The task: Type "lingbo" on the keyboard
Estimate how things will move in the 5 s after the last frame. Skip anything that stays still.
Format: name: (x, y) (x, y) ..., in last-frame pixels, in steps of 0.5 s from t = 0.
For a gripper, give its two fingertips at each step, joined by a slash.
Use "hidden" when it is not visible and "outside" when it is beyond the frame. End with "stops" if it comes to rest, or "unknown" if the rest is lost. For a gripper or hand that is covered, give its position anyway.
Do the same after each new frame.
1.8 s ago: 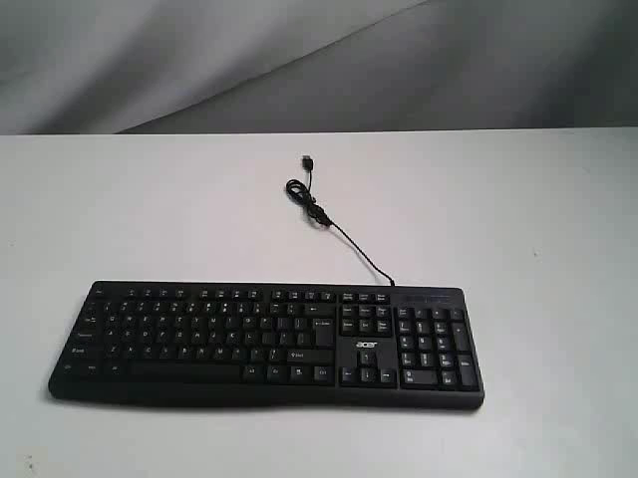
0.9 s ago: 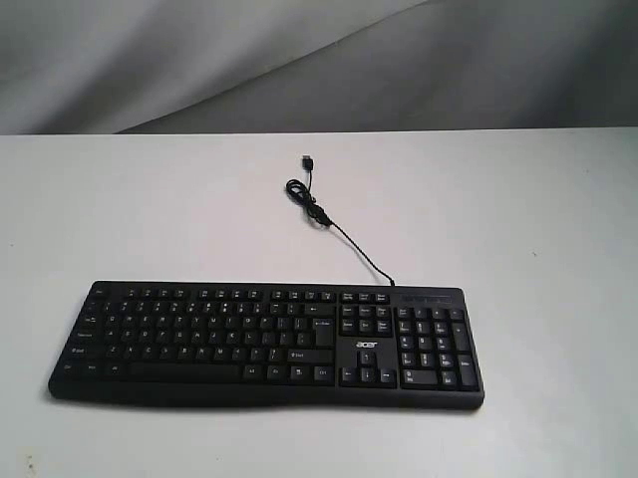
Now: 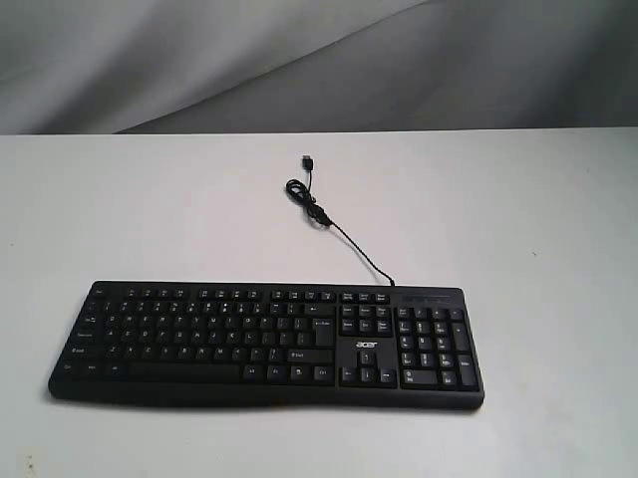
robot's right gripper: outside outside (618, 78)/(618, 78) outside (345, 25)/(345, 25) (332, 140)/(332, 140) (340, 143)/(340, 143) (234, 306)/(234, 306) (238, 328)/(238, 328) (237, 328)/(237, 328) (239, 334)/(239, 334)

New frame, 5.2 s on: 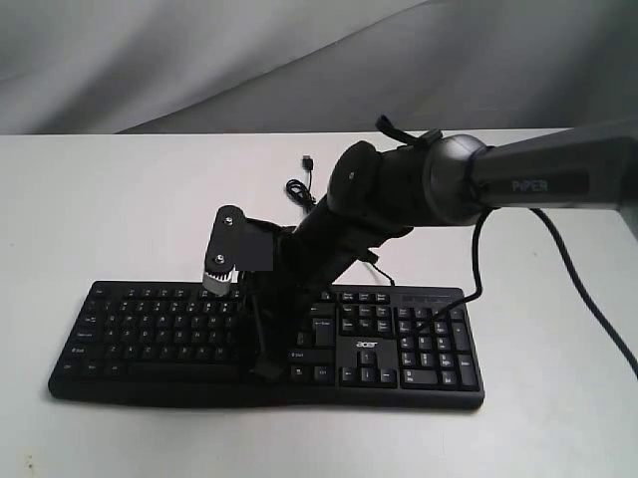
robot's right gripper: (237, 336)/(237, 336) (241, 338)/(241, 338) (243, 340)/(243, 340) (222, 311)/(222, 311) (220, 316)/(220, 316) (221, 321)/(221, 321) (187, 334)/(187, 334) (186, 349)/(186, 349) (190, 354)/(190, 354) (189, 350)/(189, 350) (163, 333)/(163, 333)

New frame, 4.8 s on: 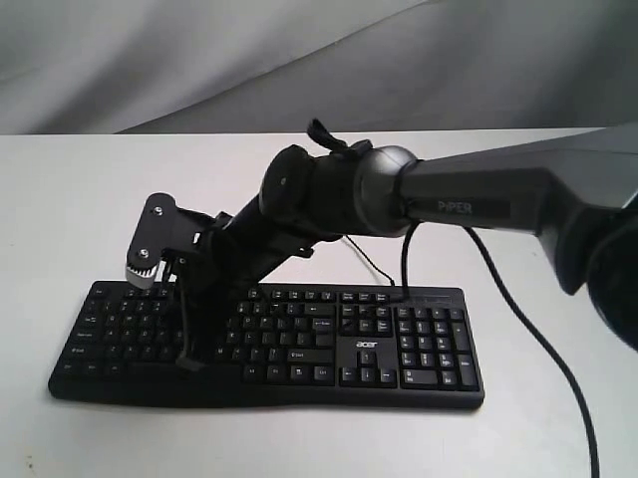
robot's right gripper: (167, 321)/(167, 321) (165, 334)/(165, 334) (169, 334)/(169, 334) (168, 339)/(168, 339) (169, 344)/(169, 344) (172, 346)/(172, 346) (171, 346)/(171, 346) (173, 351)/(173, 351) (172, 348)/(172, 348) (238, 308)/(238, 308) (238, 309)/(238, 309)

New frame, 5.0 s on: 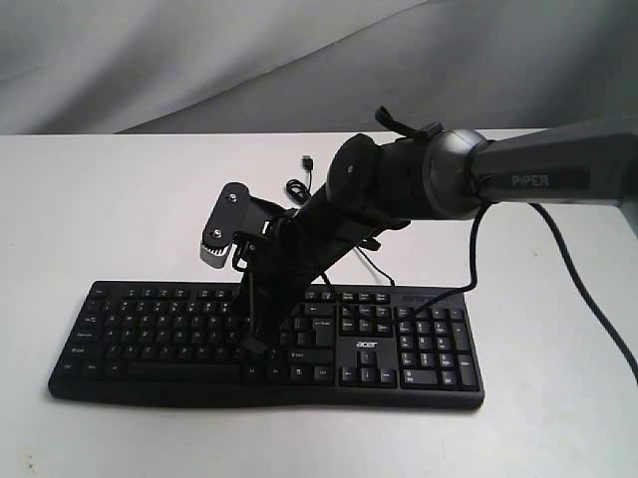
robot's right gripper: (238, 309)/(238, 309) (238, 310)/(238, 310) (241, 314)/(241, 314) (241, 318)/(241, 318) (242, 321)/(242, 321) (212, 170)/(212, 170) outside outside stops

